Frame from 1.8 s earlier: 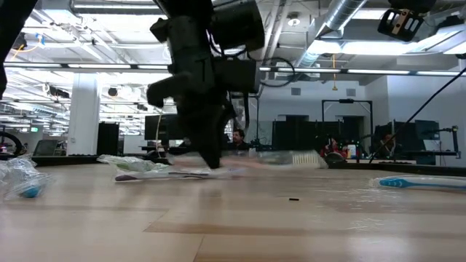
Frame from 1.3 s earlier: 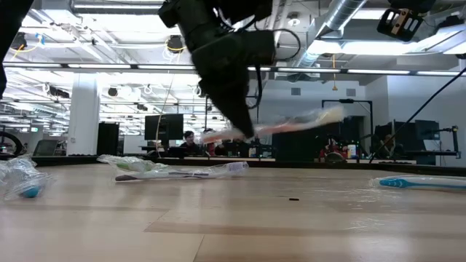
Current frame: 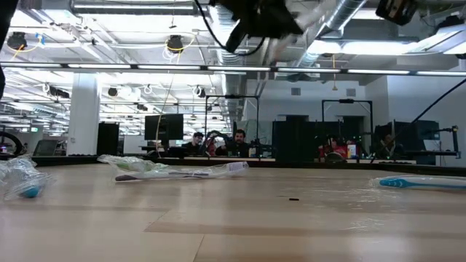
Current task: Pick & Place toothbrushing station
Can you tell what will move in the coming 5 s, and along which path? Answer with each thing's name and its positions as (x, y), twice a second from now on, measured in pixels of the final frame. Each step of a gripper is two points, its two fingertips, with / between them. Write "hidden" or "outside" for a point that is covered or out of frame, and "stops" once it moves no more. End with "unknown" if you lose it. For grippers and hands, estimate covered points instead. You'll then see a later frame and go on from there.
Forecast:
robot's left gripper: (298, 38)/(301, 34) outside outside outside outside outside outside outside outside outside outside

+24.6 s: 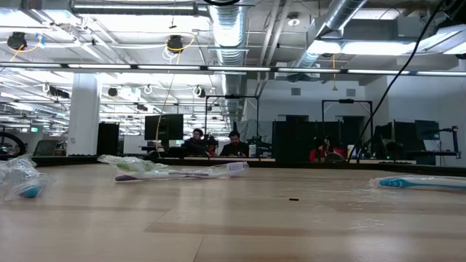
robot's left gripper: outside outside outside outside outside outside outside outside outside outside (272, 7)/outside

